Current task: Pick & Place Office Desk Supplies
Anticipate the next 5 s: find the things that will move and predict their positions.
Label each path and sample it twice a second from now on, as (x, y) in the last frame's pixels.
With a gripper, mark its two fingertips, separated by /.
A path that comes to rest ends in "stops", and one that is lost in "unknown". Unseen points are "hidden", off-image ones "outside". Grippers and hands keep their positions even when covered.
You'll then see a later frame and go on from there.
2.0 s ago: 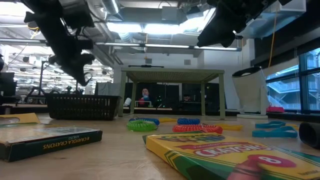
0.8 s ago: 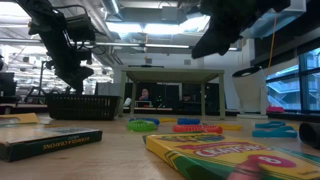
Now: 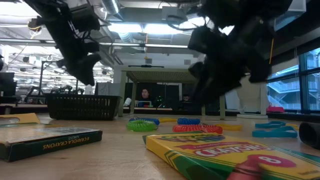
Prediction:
blue coil wristband: (189, 122) (186, 122) (186, 122) (187, 122) (186, 118) (179, 104) (161, 69) (151, 51) (145, 39) (143, 37) (129, 50)
robot's left gripper: (89, 84)/(94, 85) (98, 79)/(103, 78) (100, 75)/(105, 75) (100, 70)/(105, 70) (106, 62)/(111, 61) (123, 42)/(123, 42) (148, 37)/(147, 39) (151, 36)/(148, 36) (150, 36)/(149, 36) (150, 36)/(150, 36) (148, 45)/(148, 45)
robot's right gripper: (197, 109)/(190, 107) (194, 125)/(186, 122) (191, 125)/(184, 122) (191, 128)/(185, 125) (188, 126)/(187, 126) (181, 94)/(181, 94) (163, 56)/(163, 57) (155, 41)/(155, 41) (150, 29)/(150, 30) (150, 28)/(150, 31) (184, 22)/(181, 32)

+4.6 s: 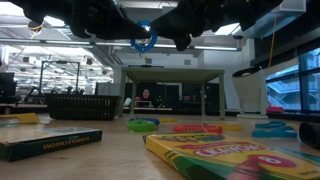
blue coil wristband: (143, 37) (125, 54) (106, 71) (88, 89) (93, 112) stops
blue coil wristband: (144, 122) (144, 122) (144, 122) (144, 122) (144, 122) (144, 122) (144, 122) (143, 119) (142, 115) (149, 102) (161, 81)
robot's left gripper: (150, 35)/(150, 35) (145, 52)/(145, 52) (116, 73)/(116, 73) (93, 90)/(94, 90) (93, 89)/(95, 89) (120, 65)/(120, 63) (136, 87)/(133, 87) (140, 116)/(133, 121) (138, 121)/(134, 124) (137, 121)/(137, 122) (164, 86)/(164, 86)
robot's right gripper: (151, 27)/(150, 32) (188, 19)/(186, 29) (191, 25)/(189, 34) (192, 26)/(190, 35) (192, 26)/(190, 35) (184, 60)/(182, 64) (183, 72)/(180, 75) stops

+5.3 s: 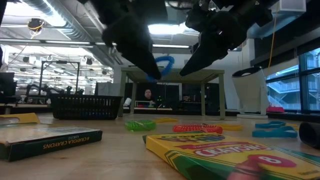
blue coil wristband: (160, 69) (148, 51) (135, 33) (111, 55) (93, 79) (92, 97) (93, 108) (94, 112) stops
robot's left gripper: (157, 76)/(157, 76) (150, 35)/(150, 35) (137, 41)/(137, 40) (104, 66)/(104, 66) (90, 88)/(91, 88) (90, 93)/(91, 93) (97, 86)/(100, 87) (119, 61)/(120, 59) (125, 67)/(126, 64) (145, 79)/(145, 76) (152, 103)/(154, 102)
robot's right gripper: (183, 72)/(181, 75) (184, 73)/(181, 75) (183, 72)/(181, 75) (181, 70)/(178, 72) (179, 68)/(177, 70) (179, 67)/(176, 70) (175, 62)/(173, 66) (176, 67)/(174, 72) (182, 77)/(178, 82) (186, 74)/(182, 80) (186, 76)/(182, 81)

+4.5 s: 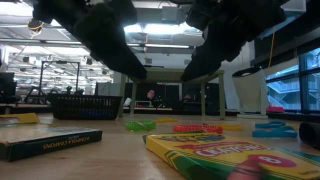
green coil wristband: (141, 125) (141, 125) (141, 125) (140, 125) (141, 109) (147, 70) (151, 37) (144, 35) (117, 65) (97, 78) (90, 88)
robot's left gripper: (145, 79)/(145, 76) (152, 103)/(154, 102) (148, 111)/(148, 110) (144, 126)/(142, 128) (145, 126)/(145, 126) (151, 79)/(151, 79) (150, 21)/(150, 20) (142, 28)/(142, 28) (116, 56)/(116, 56) (96, 74)/(96, 74) (93, 81)/(93, 81)

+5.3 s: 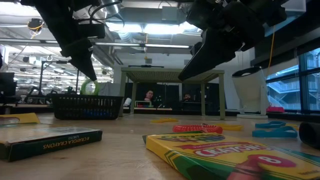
red coil wristband: (198, 129) (198, 129) (198, 129) (198, 129) (198, 129) (198, 129) (198, 129) (195, 122) (184, 85) (173, 49) (166, 32)
robot's left gripper: (94, 79)/(95, 80) (94, 79)/(95, 80) (94, 79)/(95, 80) (106, 73)/(108, 73) (121, 62)/(123, 61) (122, 62)/(124, 59) (123, 61)/(125, 58) (123, 61)/(125, 58) (128, 56)/(129, 53) (141, 31)/(142, 22) (150, 25)/(152, 18)
robot's right gripper: (183, 76)/(180, 79) (182, 75)/(178, 78) (179, 71)/(175, 74) (196, 82)/(192, 88) (216, 88)/(204, 93) (198, 112)/(188, 113) (192, 130)/(182, 128) (187, 133)/(183, 131) (174, 98)/(174, 98) (169, 45)/(169, 45) (163, 28)/(163, 28)

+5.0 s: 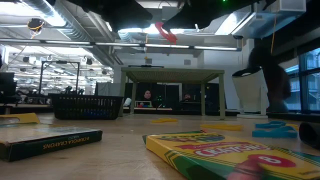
red coil wristband: (166, 32) (166, 30) (165, 29) (163, 28) (164, 27) (151, 42) (114, 77) (91, 93) (81, 112) stops
robot's left gripper: (150, 25)/(152, 18) (158, 22)/(161, 17) (157, 25)/(160, 20) (157, 25)/(158, 23) (157, 24)/(157, 24) (148, 42)/(149, 42) (104, 73)/(104, 73) (91, 84)/(91, 85) (95, 78)/(97, 79) (117, 52)/(119, 50) (118, 49)/(120, 47)
robot's right gripper: (163, 28)/(163, 28) (163, 26)/(163, 26) (162, 24)/(162, 23) (161, 21)/(161, 21) (161, 22)/(162, 21) (182, 3)/(183, 11) (198, 36)/(197, 43) (207, 64)/(206, 68) (242, 86)/(239, 88) (268, 107)/(258, 105) (281, 131)/(271, 128)

